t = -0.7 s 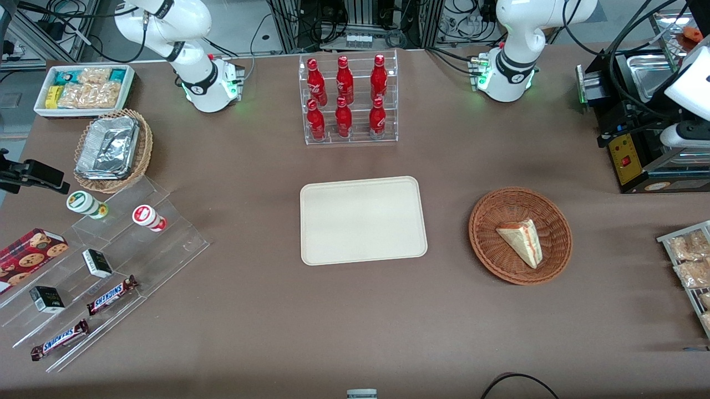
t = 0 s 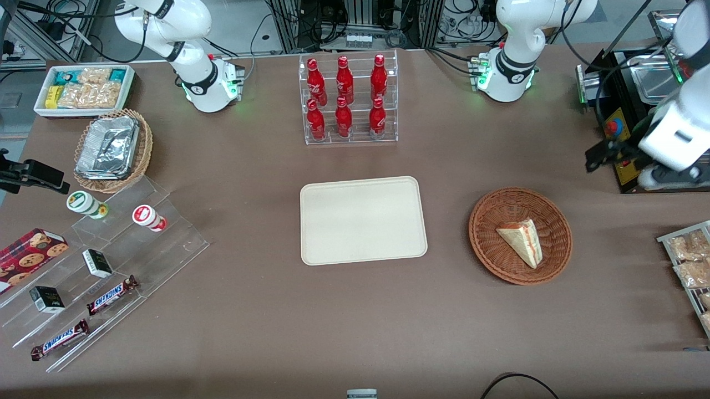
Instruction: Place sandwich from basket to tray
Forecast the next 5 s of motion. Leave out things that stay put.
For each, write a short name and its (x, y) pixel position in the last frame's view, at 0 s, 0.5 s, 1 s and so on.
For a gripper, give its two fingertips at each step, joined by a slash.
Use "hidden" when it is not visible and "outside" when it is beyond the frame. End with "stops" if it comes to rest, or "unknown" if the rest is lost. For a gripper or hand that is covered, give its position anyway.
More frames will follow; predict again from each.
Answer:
triangular sandwich: (524, 241) (524, 241) (524, 241) (524, 241) (524, 242) (526, 245) (513, 235) (455, 223) (400, 222) (366, 225) (360, 231)
gripper: (589, 168)/(633, 166) (561, 206)/(594, 193) (533, 226)/(556, 208) (518, 229)/(540, 212) (513, 235)/(533, 220) (522, 239)/(529, 234) (524, 224)/(528, 221) (448, 204)/(453, 202) (385, 199)/(391, 198) (360, 209)/(365, 208) (354, 218)/(359, 218)

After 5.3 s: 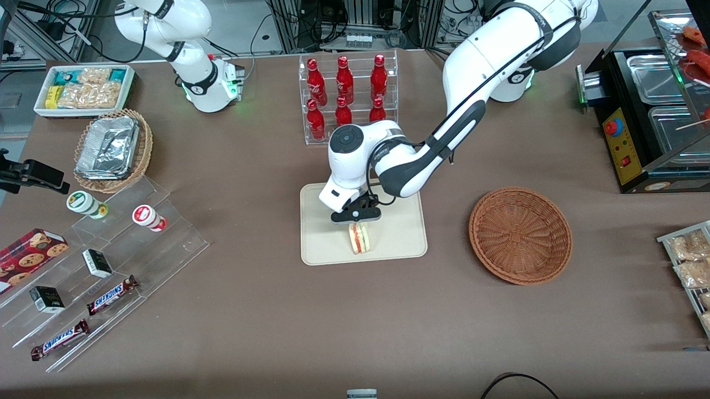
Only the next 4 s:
gripper: (353, 217)/(358, 217) (348, 213)/(359, 211) (339, 214)/(369, 209) (370, 209)/(406, 195) (472, 192)/(513, 177) (565, 161)/(613, 155) (601, 149)/(649, 147) (605, 144)/(653, 143) (607, 152)/(654, 151)

